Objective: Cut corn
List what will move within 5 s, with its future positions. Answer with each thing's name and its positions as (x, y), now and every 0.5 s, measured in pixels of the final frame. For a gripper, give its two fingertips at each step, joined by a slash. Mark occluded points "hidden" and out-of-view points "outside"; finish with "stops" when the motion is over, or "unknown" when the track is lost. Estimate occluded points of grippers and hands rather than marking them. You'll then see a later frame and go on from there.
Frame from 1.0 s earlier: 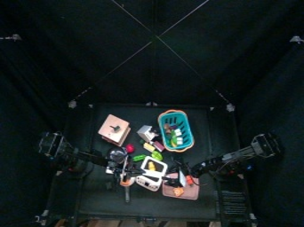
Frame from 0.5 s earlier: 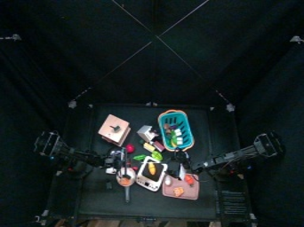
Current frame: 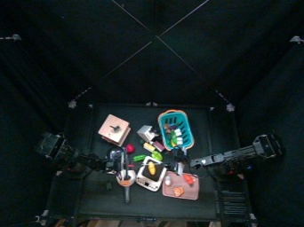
robot's right gripper: (164, 166)/(166, 155) (164, 165)/(167, 154) (167, 169)/(168, 157) (165, 169)/(165, 158) (164, 167)/(165, 159) (163, 166)/(163, 161) stops

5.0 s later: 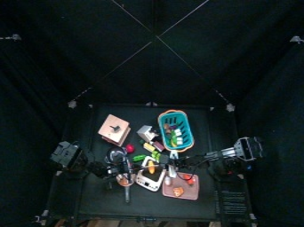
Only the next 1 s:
yellow corn half: (152, 170) (152, 170) (151, 179)

